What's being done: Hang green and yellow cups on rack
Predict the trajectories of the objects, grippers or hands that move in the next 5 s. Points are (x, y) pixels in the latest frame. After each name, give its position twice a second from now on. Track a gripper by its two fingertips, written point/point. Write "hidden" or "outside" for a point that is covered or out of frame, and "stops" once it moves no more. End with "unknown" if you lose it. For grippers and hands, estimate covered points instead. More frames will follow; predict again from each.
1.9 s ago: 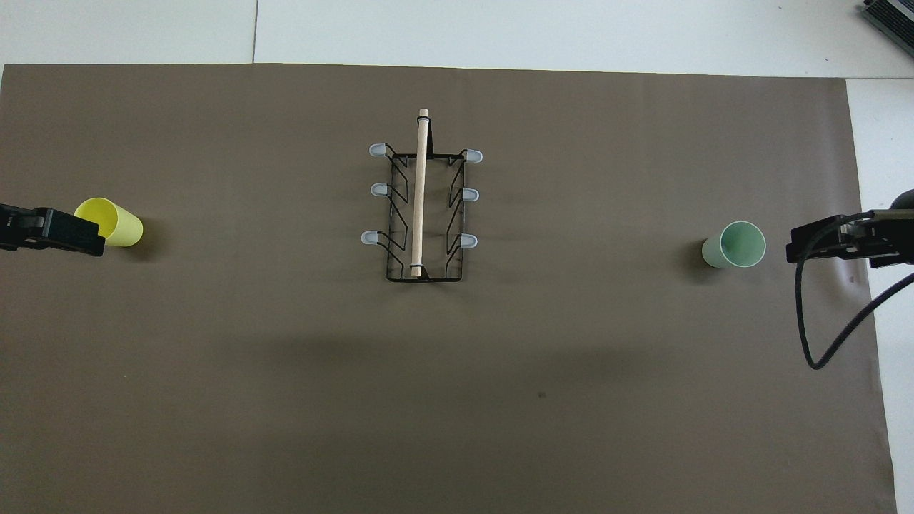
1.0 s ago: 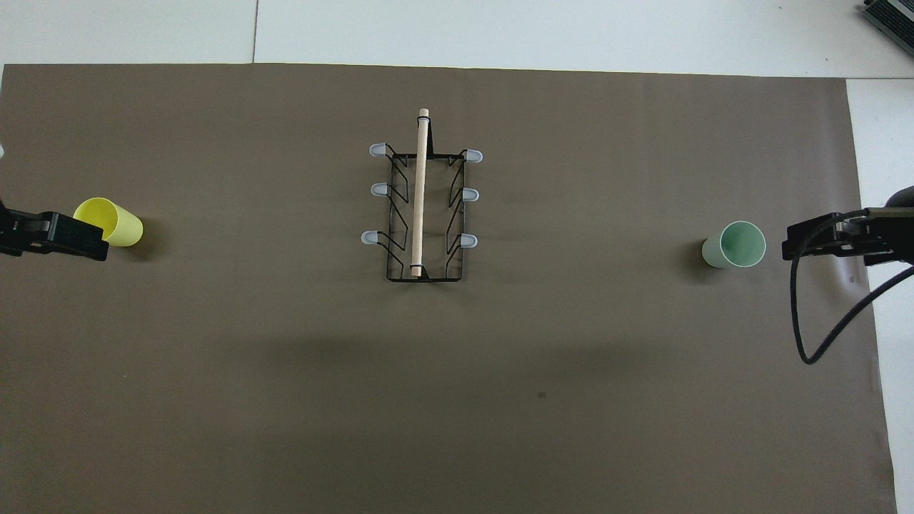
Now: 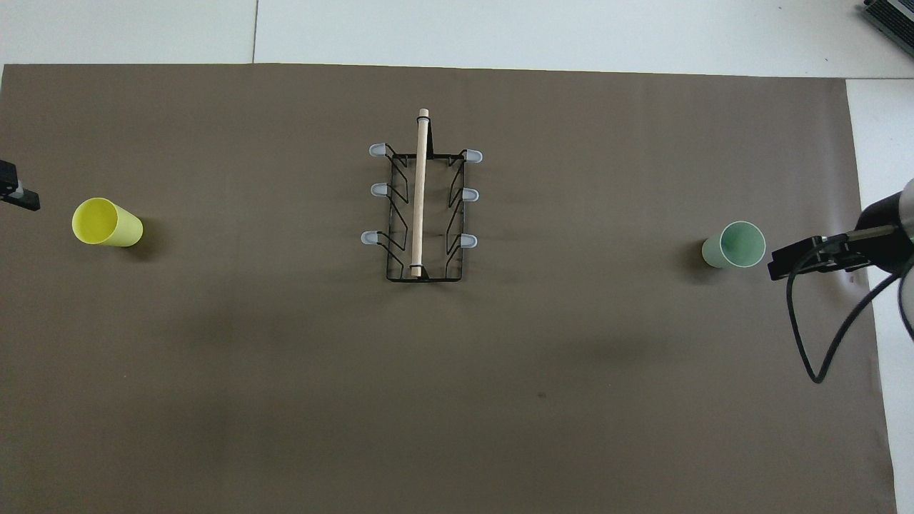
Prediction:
green cup: (734, 246) hidden hidden (734, 246) (734, 246) (734, 246) (736, 245) (737, 242) (739, 237) (701, 233) (666, 226)
robot's left gripper: (31, 204)/outside (0, 188)/outside (21, 187)/outside (9, 190)/(7, 246) (15, 187)/(28, 237) (71, 205)/(84, 251) (87, 214)/(102, 259) (102, 211)/(123, 253) (104, 205)/(128, 246) (118, 208)/(142, 244) (104, 197)/(125, 227)
robot's right gripper: (850, 263)/(779, 269) (787, 231)/(734, 261) (734, 204)/(713, 255) (694, 214)/(709, 264) (713, 217)/(728, 266) (715, 225)/(729, 274) (721, 222)/(732, 270) (728, 225)/(735, 260) (731, 213)/(726, 251) (710, 220)/(694, 257) (673, 205)/(651, 239)

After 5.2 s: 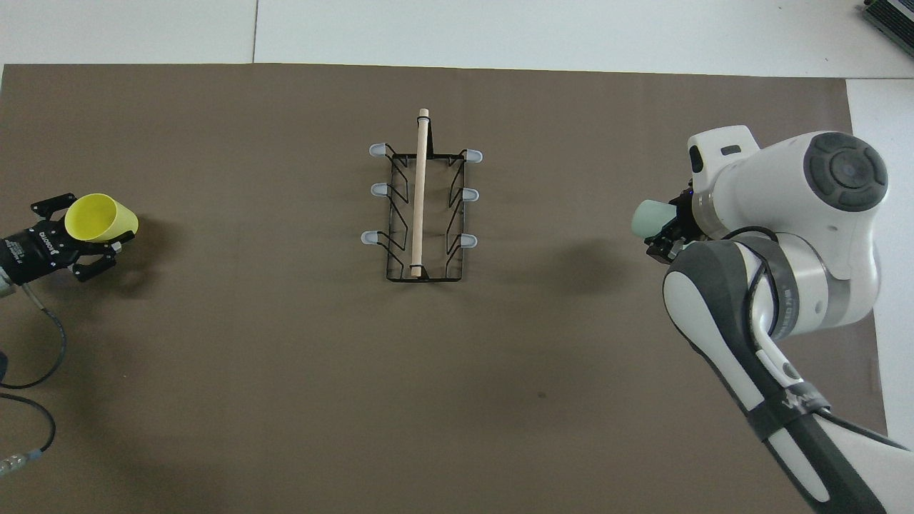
yellow cup: (101, 218) (51, 202) (56, 194) (90, 188) (131, 182) (183, 189) (195, 190) (233, 198) (259, 205) (288, 213) (312, 222)
green cup: (661, 221) (632, 186) (616, 182) (584, 195) (533, 203) (505, 214) (488, 225) (473, 234) (465, 232) stops
robot's left gripper: (79, 186)/(102, 219) (52, 184)/(69, 225) (70, 161)/(75, 207) (77, 157)/(72, 203) (118, 148)/(103, 194) (183, 158)/(159, 199) (215, 166)/(187, 206) (247, 175)/(221, 216) (278, 180)/(251, 221) (299, 184)/(270, 222) (322, 196)/(293, 231)
robot's right gripper: (659, 194)/(636, 227) (629, 166)/(606, 199) (628, 162)/(605, 195) (593, 176)/(570, 206) (544, 184)/(518, 213) (515, 194)/(485, 225) (497, 205)/(468, 237) (482, 216)/(454, 247) (472, 213)/(443, 245) stops

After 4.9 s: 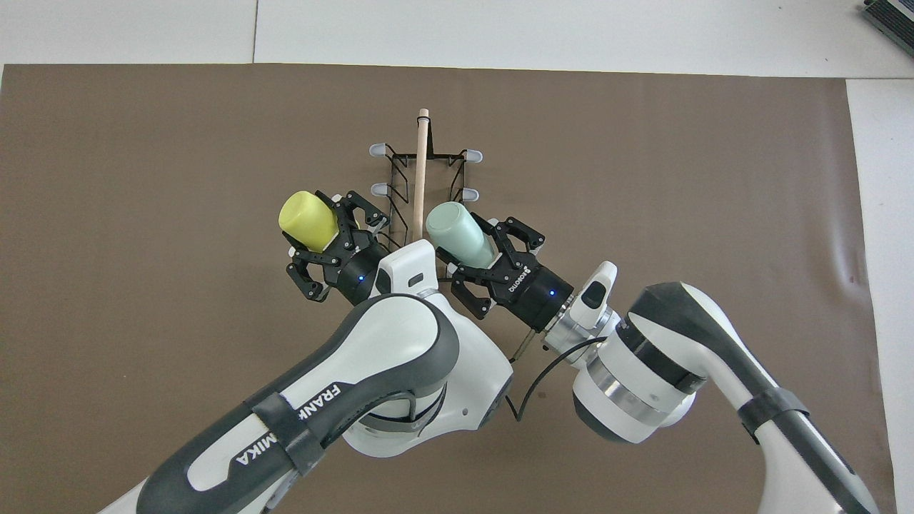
yellow cup: (310, 221) (326, 227) (326, 227) (326, 227) (325, 227) (323, 224) (323, 224) (325, 226) (330, 227) (345, 226) (359, 235)
green cup: (460, 236) (458, 236) (458, 236) (458, 235) (456, 230) (463, 213) (457, 219) (463, 227) stops
robot's left gripper: (319, 195)/(290, 230) (332, 200)/(303, 234) (332, 200)/(303, 234) (333, 200)/(304, 234) (332, 199)/(302, 233) (329, 198)/(300, 232) (329, 198)/(301, 232) (331, 199)/(302, 233) (341, 198)/(312, 231) (353, 200)/(324, 231) (369, 212)/(340, 241)
robot's right gripper: (469, 218)/(440, 249) (468, 218)/(440, 250) (466, 218)/(438, 250) (466, 217)/(439, 249) (468, 203)/(440, 235) (471, 195)/(442, 227) (463, 202)/(436, 234) (475, 201)/(443, 239) (508, 182)/(469, 223) (569, 157)/(526, 201) (679, 127)/(637, 180)

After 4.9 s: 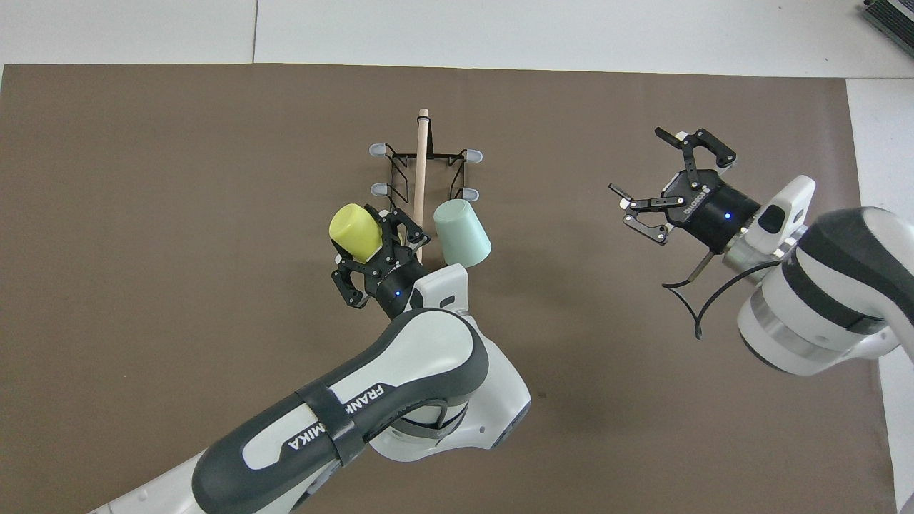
yellow cup: (357, 233) (364, 241) (379, 241) stops
robot's left gripper: (366, 207)/(336, 238) (380, 213)/(343, 250) (396, 214)/(353, 255) (408, 225)/(362, 267) (392, 233)/(343, 270) (369, 235)/(310, 261) (299, 232)/(229, 251) (204, 231)/(131, 243) (101, 208)/(19, 207) (62, 212)/outside (69, 232)/outside
robot's right gripper: (651, 135)/(609, 186) (726, 124)/(685, 178) (789, 122)/(745, 175) (817, 141)/(766, 192) (816, 186)/(746, 213) (852, 241)/(775, 244) (858, 246)/(782, 246) (871, 251)/(796, 252) stops

